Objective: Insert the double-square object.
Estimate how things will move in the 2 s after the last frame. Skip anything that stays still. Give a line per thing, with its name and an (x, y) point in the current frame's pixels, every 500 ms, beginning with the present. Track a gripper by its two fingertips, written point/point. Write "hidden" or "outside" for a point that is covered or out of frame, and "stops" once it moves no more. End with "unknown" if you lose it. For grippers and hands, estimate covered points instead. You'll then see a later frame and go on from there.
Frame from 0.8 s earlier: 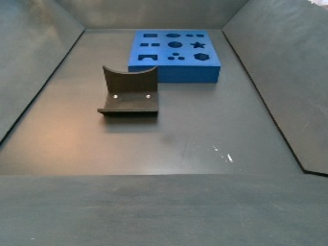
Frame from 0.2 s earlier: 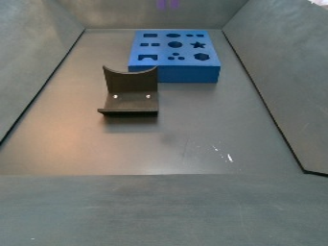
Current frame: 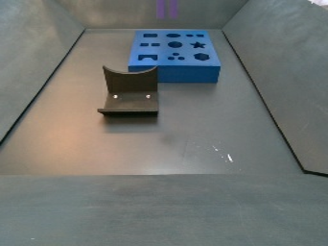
purple double-square peg: (167, 8) (160, 15) (152, 22) (148, 24) (150, 26)
robot gripper: outside (148, 14)/(173, 14) (140, 21)/(164, 21) (136, 23)/(160, 23) (138, 25)/(161, 25)

